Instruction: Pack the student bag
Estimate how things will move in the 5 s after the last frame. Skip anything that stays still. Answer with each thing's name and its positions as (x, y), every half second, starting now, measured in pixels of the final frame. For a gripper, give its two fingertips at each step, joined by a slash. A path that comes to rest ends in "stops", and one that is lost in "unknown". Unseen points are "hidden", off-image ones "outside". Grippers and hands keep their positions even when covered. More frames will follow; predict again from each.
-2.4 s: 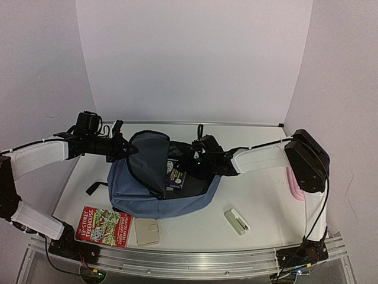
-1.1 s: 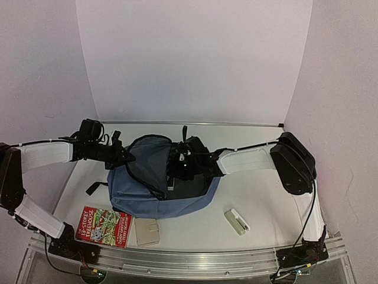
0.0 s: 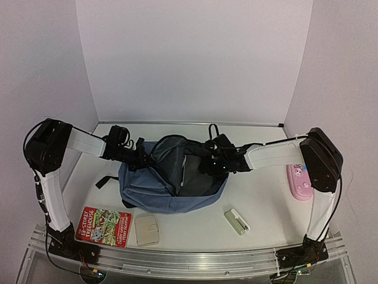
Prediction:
blue backpack: (172, 175) (182, 170) stops
dark purple book: (164, 169) (174, 165) stops
red Treehouse book: (104, 227) (104, 227) (104, 227) (104, 227) (104, 227) (104, 227) (102, 227) (101, 226) (103, 210) (113, 163) (131, 160)
robot's left gripper: (155, 164)/(155, 164) (162, 158)/(166, 155) (127, 143)/(142, 132) (103, 137)/(121, 131) (101, 143)/(119, 139) (102, 145)/(121, 141) (103, 146)/(122, 142) (103, 146)/(122, 142) (99, 141)/(118, 134) (89, 114)/(105, 101) (119, 158)/(130, 144)
robot's right gripper: (200, 168)/(212, 171) (210, 155)/(224, 158) (179, 148)/(192, 147) (131, 196)/(142, 194) (126, 209)/(136, 207) (119, 214)/(129, 212) (115, 217)/(124, 216) (115, 215)/(117, 215) (111, 200)/(113, 200) (141, 141)/(144, 141) (180, 153)/(182, 153)

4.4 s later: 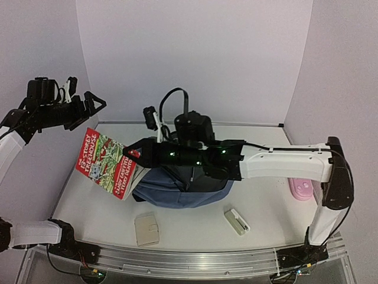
red Treehouse book: (108, 163) (126, 161) (145, 158) (162, 156) (158, 153) (156, 157) (152, 146) (153, 137) (158, 137) (158, 137) (186, 130)
robot's left gripper: (89, 116)/(106, 104) (113, 144)/(125, 130) (131, 161)/(137, 147) (132, 160)/(137, 148) (137, 159)/(139, 147) (138, 151)/(139, 148) (134, 143)/(134, 142) (135, 128)/(135, 126) (140, 132)/(140, 130) (140, 132)/(140, 131) (136, 151)/(143, 142)
robot's right gripper: (125, 152)/(128, 152) (177, 147)/(180, 147) (179, 150)/(181, 150) (179, 143)/(180, 143) (178, 140)/(179, 141) (177, 144)/(177, 145) (191, 133)/(198, 140) (183, 146)/(186, 155) (175, 139)/(174, 145) (174, 143)/(174, 144) (199, 133)/(200, 134)

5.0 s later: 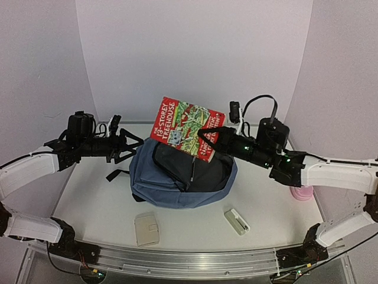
red Treehouse book: (188, 129) (212, 134) (237, 140) (239, 143) (233, 145) (225, 148) (214, 153) (203, 159) (190, 162) (185, 163) (180, 163)
robot's left gripper: (136, 151)/(143, 142) (147, 168)/(157, 158) (156, 162)/(165, 154) (162, 158)/(162, 157) (156, 145)/(156, 145) (158, 136)/(158, 136) stops
robot's right gripper: (199, 133)/(200, 134) (245, 131)/(247, 132) (250, 143)/(252, 144) (249, 144)/(251, 145) (241, 153)/(243, 154) (233, 152)/(235, 153) (224, 149)/(225, 151) (211, 157)/(212, 159) (192, 162)/(194, 164) (191, 166)/(200, 174) (199, 164)/(208, 171)

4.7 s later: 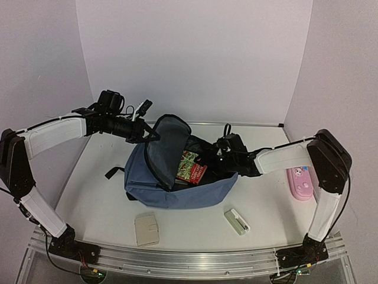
red Treehouse book: (182, 164) (177, 163) (172, 162) (169, 161) stops
pink pencil case: (299, 179) (299, 179) (299, 179) (299, 179) (299, 179) (299, 179) (299, 179) (299, 179) (300, 179) (303, 178) (298, 171)
robot's left gripper: (159, 138)/(159, 138) (159, 138)/(159, 138) (159, 138)/(159, 138) (159, 138)/(159, 138) (158, 139)/(158, 139) (147, 156)/(148, 155) (132, 147)/(147, 138) (114, 134)/(132, 127) (114, 136)/(132, 129) (116, 138)/(134, 131) (120, 138)/(136, 131)
robot's right gripper: (195, 161)/(206, 169) (200, 167)/(207, 172) (193, 167)/(196, 170) (181, 165)/(184, 167) (180, 162)/(186, 166) (221, 132)/(235, 141) (277, 150)/(296, 159) (285, 170)/(301, 172) (290, 174)/(303, 174) (294, 172)/(301, 172) (295, 155)/(302, 156)

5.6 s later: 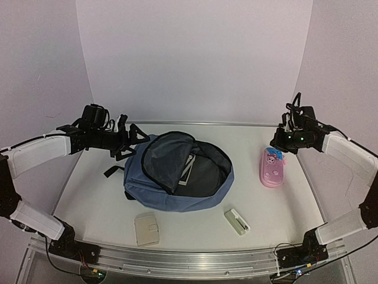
pink pencil case: (272, 167) (272, 167) (272, 167) (272, 167) (272, 160) (260, 143) (218, 146) (185, 166) (180, 172) (175, 159) (174, 143)
robot's left gripper: (136, 152)/(149, 139) (137, 151)/(150, 137) (133, 153)/(146, 139) (133, 153)/(146, 139) (132, 153)/(145, 139) (135, 152)/(147, 138) (157, 154)/(166, 143) (163, 163)/(172, 154) (166, 159)/(169, 155) (160, 148)/(161, 146) (157, 129)/(158, 127)
robot's right gripper: (272, 143)/(272, 143) (272, 157)/(287, 165) (280, 168)/(288, 179) (276, 168)/(282, 177) (275, 168)/(277, 172) (271, 144)/(273, 147) (219, 145)/(221, 147) (195, 166)/(197, 167) (191, 175)/(193, 175) (189, 166)/(199, 165) (196, 147)/(197, 152)

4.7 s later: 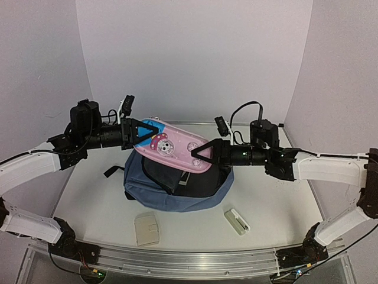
blue backpack: (178, 172) (178, 172) (178, 172) (178, 172) (176, 172) (174, 172) (171, 172) (170, 172) stops
pink pencil case: (172, 146) (176, 141) (200, 154) (224, 166) (214, 173) (202, 180) (189, 183) (179, 182) (166, 184) (158, 183) (157, 184)
robot's left gripper: (156, 132)/(157, 130) (157, 130)/(159, 126) (134, 168)/(149, 155) (137, 175)/(151, 163) (151, 170)/(153, 168) (153, 153)/(153, 153) (156, 152)/(156, 152) (159, 151)/(159, 151) (162, 152)/(162, 152) (164, 153)/(164, 153) (160, 154)/(160, 154)
robot's right gripper: (192, 154)/(200, 158) (197, 145)/(197, 146) (231, 141)/(233, 143) (236, 163)/(239, 164) (221, 178)/(224, 179) (213, 178)/(216, 179) (201, 180)/(203, 181) (193, 180)/(195, 181) (178, 185)/(180, 186) (161, 187)/(167, 188) (170, 182)/(180, 183)

